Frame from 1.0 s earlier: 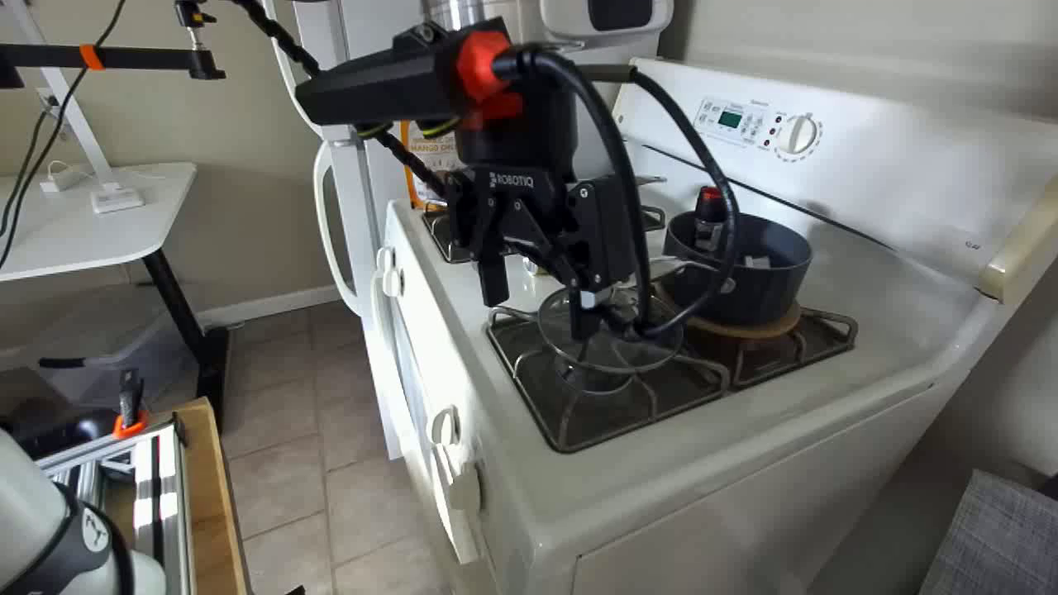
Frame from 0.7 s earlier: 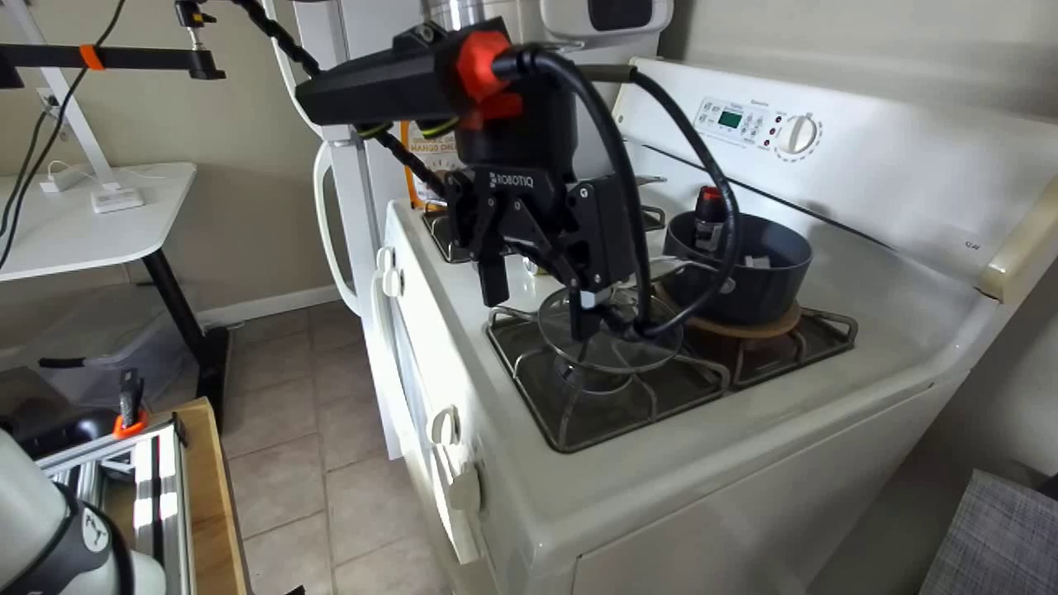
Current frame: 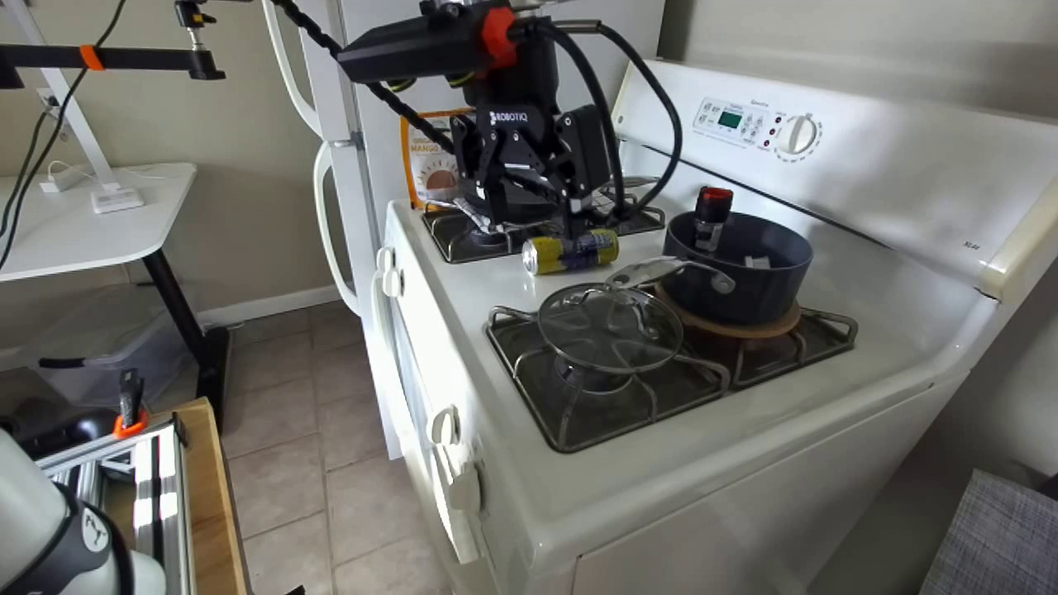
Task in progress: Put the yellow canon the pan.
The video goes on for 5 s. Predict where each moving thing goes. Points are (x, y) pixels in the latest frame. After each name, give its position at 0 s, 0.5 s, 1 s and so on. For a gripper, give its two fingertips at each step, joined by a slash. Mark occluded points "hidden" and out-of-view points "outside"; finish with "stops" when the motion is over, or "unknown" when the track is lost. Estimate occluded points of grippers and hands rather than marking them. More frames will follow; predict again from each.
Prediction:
yellow can: (570, 251) (570, 251) (570, 251) (570, 251) (570, 251) (569, 249) (568, 248) (573, 247) (580, 226) (572, 197) (529, 164)
gripper: (575, 235)/(505, 223) (586, 189)/(535, 171) (594, 190)/(547, 170) (594, 214)/(569, 187) (592, 253)/(571, 226) (589, 261)/(567, 235) (578, 269)/(560, 249) (577, 266)/(563, 250) (589, 247)/(572, 233) (586, 214)/(567, 204) (542, 179)/(522, 172)

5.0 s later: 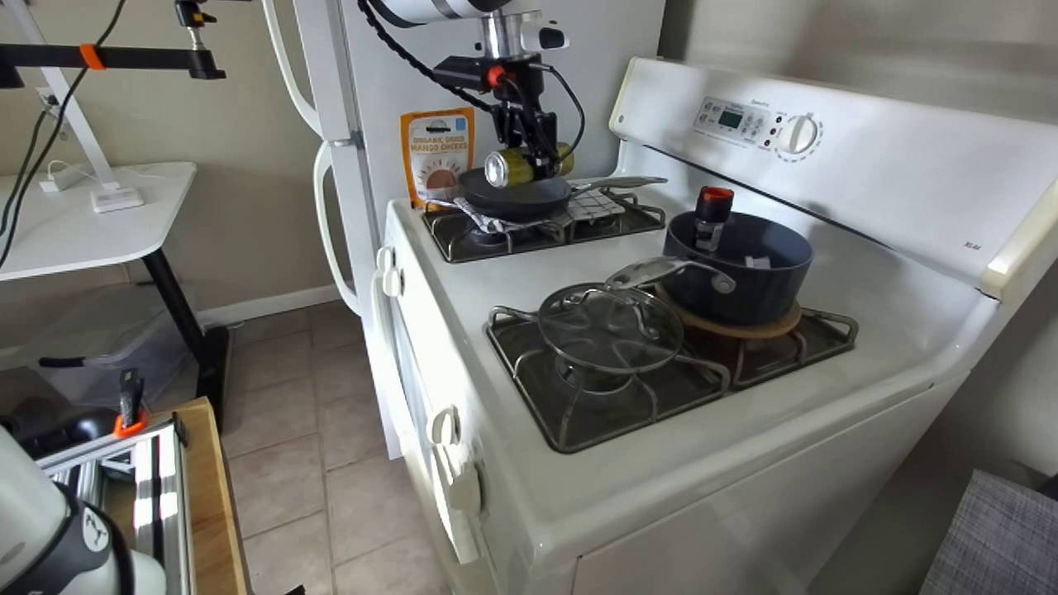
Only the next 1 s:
yellow can: (529, 164) (522, 166) (517, 182)

